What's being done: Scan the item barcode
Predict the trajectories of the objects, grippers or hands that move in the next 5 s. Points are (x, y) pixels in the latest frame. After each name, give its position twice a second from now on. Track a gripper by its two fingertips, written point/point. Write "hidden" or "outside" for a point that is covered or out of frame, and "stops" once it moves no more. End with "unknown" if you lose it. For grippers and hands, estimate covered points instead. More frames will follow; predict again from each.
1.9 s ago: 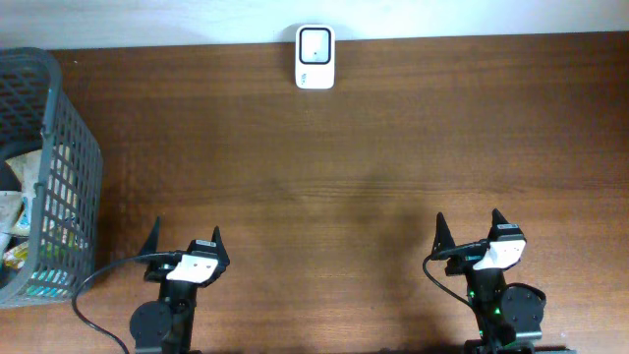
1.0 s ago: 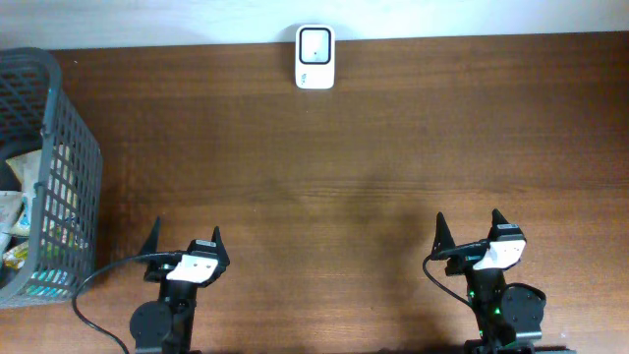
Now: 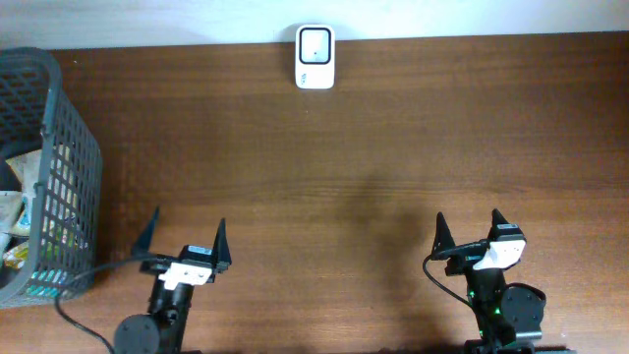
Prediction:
pale yellow snack bag: (35, 187) (35, 187) hidden (35, 187) (35, 187) (28, 172) (27, 91) (217, 115) (284, 164) (289, 173) (289, 173)
left gripper: (157, 207)/(223, 218) (206, 117)/(245, 161) (116, 50)/(140, 91) outside outside (13, 152)/(29, 158) (9, 77)/(26, 100) (200, 120)/(220, 111) (263, 139)/(283, 122) outside (12, 216)/(30, 218)

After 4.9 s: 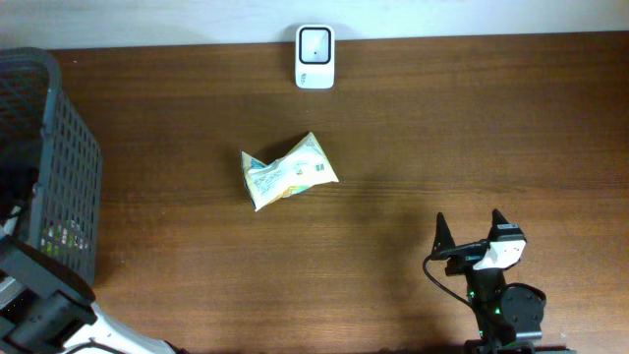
green and yellow pouch: (41, 246) (41, 246) (21, 171) (58, 115) (200, 154) (221, 186) stops
left gripper: (10, 211)/(30, 211) (22, 234)/(33, 246) (10, 159)/(17, 174) (56, 96)/(59, 118) (209, 100)/(210, 129) (234, 110)/(234, 138) outside (9, 239)/(27, 243) (9, 246)/(27, 250) (7, 248)/(27, 249) outside

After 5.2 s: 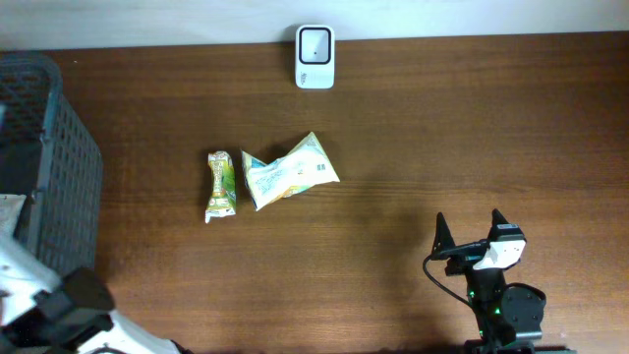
green and yellow pouch: (221, 186) (221, 186) (226, 185) (236, 182) stops
small teal tissue pack: hidden (182, 177) (193, 194) stops
white tube with gold cap: (5, 229) (5, 229) (5, 229) (5, 229) (5, 229) (5, 229) (5, 229) (3, 224) (24, 130) (87, 149) (151, 168)
left gripper: outside (171, 169)/(199, 167) (170, 148)/(192, 159) (121, 73)/(135, 105) (0, 185)/(16, 185) (2, 218)/(24, 214) (0, 218)/(22, 218) (0, 216)/(18, 218) (12, 123)/(33, 138) (76, 145)/(100, 153) (140, 167)/(167, 168)

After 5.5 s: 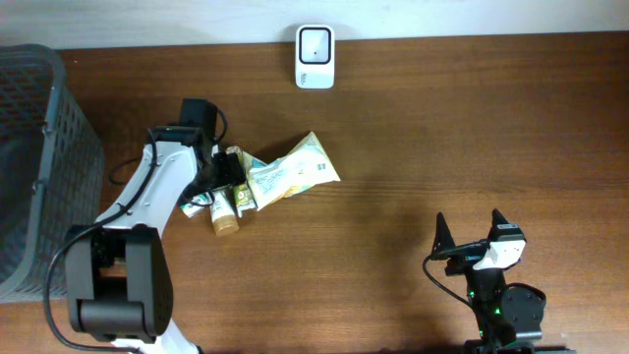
pale yellow snack bag: (289, 173) (289, 173) (289, 173) (289, 173) (289, 173) (290, 173) (291, 172) (303, 163) (327, 141) (333, 149) (330, 173)
left gripper: (204, 189)/(234, 183) (198, 95)/(208, 132) (165, 95)/(174, 135) (161, 101)/(167, 143) stops
right gripper: (440, 212)/(495, 209) (442, 212)/(498, 209) (432, 214)/(487, 205) (385, 209)/(429, 190) (309, 185)/(336, 172) (267, 187)/(290, 175) (246, 208)/(275, 192) (279, 222)/(299, 208) (328, 152)/(344, 148) (335, 145)/(352, 142) (326, 170)/(349, 165)

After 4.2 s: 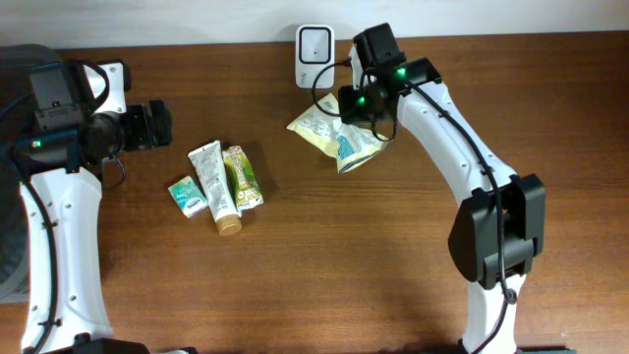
pale yellow snack bag: (337, 133) (331, 160) (333, 176) (325, 182) (308, 180) (345, 154) (340, 61) (343, 36) (346, 32) (339, 31) (330, 35)
right gripper: (348, 124)/(362, 124) (327, 158)/(346, 153) (340, 166)/(368, 164) (345, 168)/(369, 171) (321, 178)/(332, 181) (359, 153)/(370, 162) (349, 75)/(360, 77) (342, 42)/(352, 41) (337, 30)/(346, 28) (331, 28)/(339, 27) (322, 33)/(331, 32)

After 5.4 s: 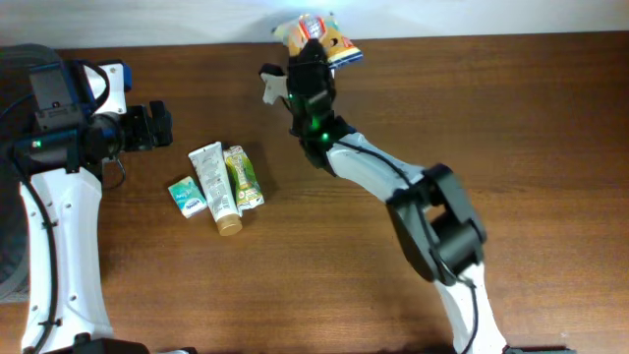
pale yellow snack bag: (317, 41) (458, 79) (497, 149) (510, 171) (512, 178) stops
green and yellow pouch: (243, 178) (243, 178) (243, 178) (243, 178) (243, 178) (244, 178) (245, 179) (296, 174) (321, 170) (333, 164) (337, 156)
right gripper: (309, 41)/(317, 40) (470, 98)/(476, 110) (513, 148)/(519, 154) (525, 132)/(557, 153) (377, 134)/(405, 154) (261, 161)/(278, 172) (245, 182)/(263, 191) (275, 212)/(294, 192) (291, 224)/(315, 193) (308, 179)/(335, 169) (280, 131)/(307, 128)

